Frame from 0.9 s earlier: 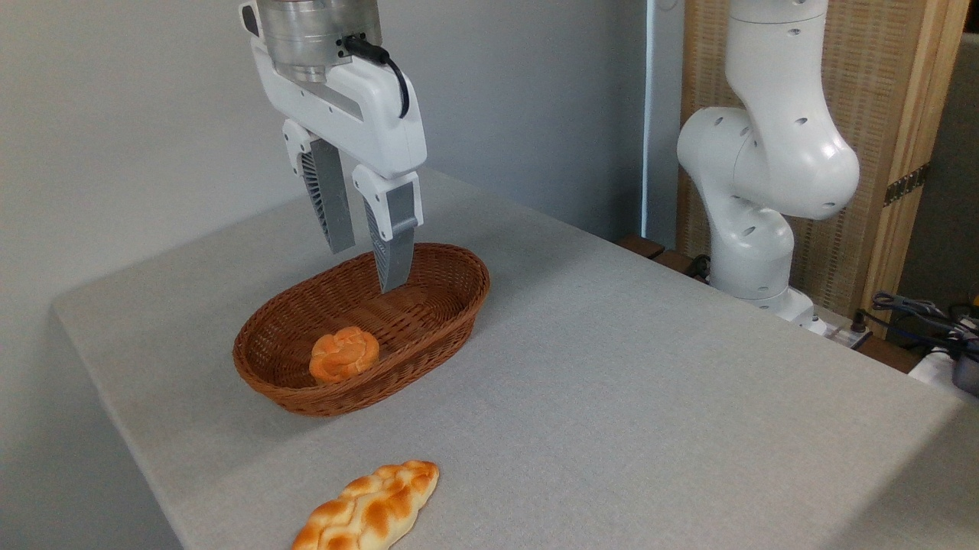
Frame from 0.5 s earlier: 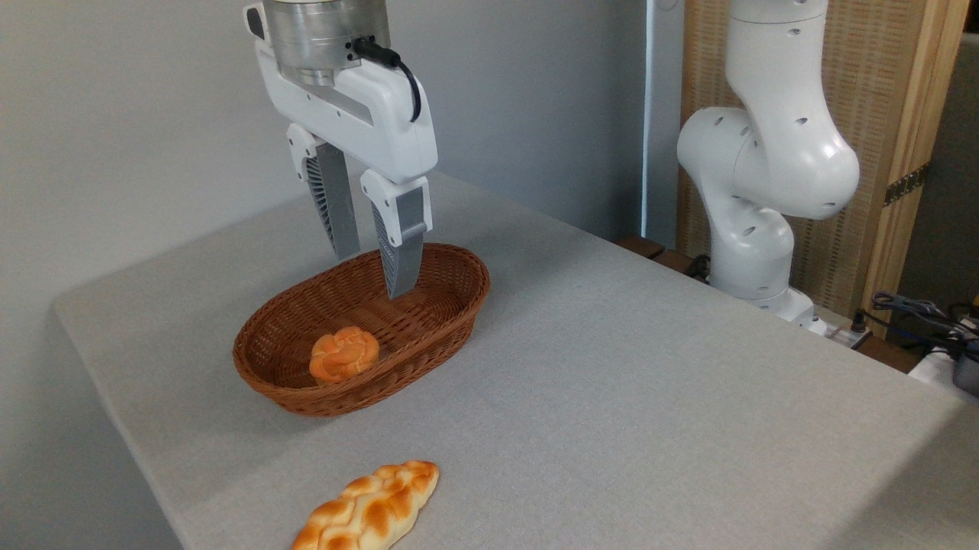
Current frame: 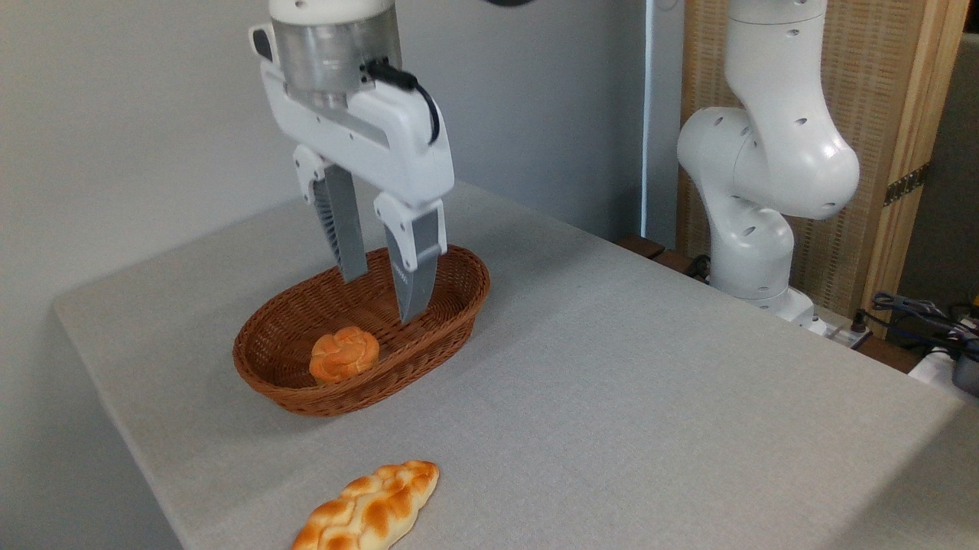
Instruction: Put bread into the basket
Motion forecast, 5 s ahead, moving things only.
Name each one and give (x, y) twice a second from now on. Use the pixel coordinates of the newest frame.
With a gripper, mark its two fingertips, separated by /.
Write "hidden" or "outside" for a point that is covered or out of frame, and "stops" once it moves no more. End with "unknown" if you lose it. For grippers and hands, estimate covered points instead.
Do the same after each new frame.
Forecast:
braided bread loaf: (366, 512) (366, 512) (366, 512) (366, 512) (363, 512) (363, 513) (349, 507) (354, 408) (368, 328) (379, 300) (390, 273)
robot gripper: (353, 278)/(410, 321) (338, 377)/(395, 422) (343, 445)/(400, 494) (338, 496)/(391, 541) (338, 506)/(385, 548) (344, 511)/(377, 541) (333, 499)/(360, 524) (340, 389)/(366, 412) (357, 308)/(379, 328) (369, 286)/(386, 305) (382, 264)/(393, 281)

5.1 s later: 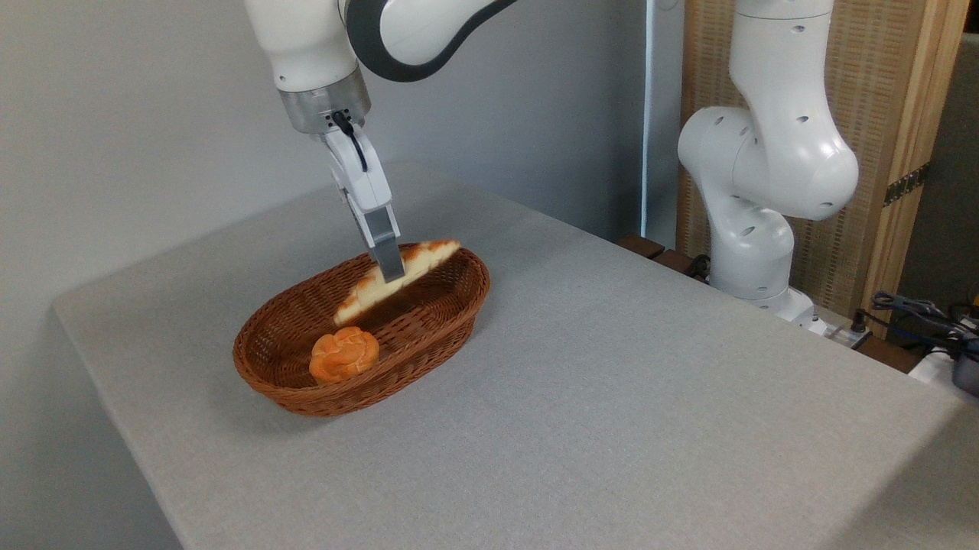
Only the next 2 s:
braided bread loaf: (395, 280) (401, 312) stops
robot gripper: (381, 261)/(393, 281) (369, 249)/(390, 283) (330, 243)/(373, 281) (339, 243)/(385, 280) (347, 243)/(397, 280)

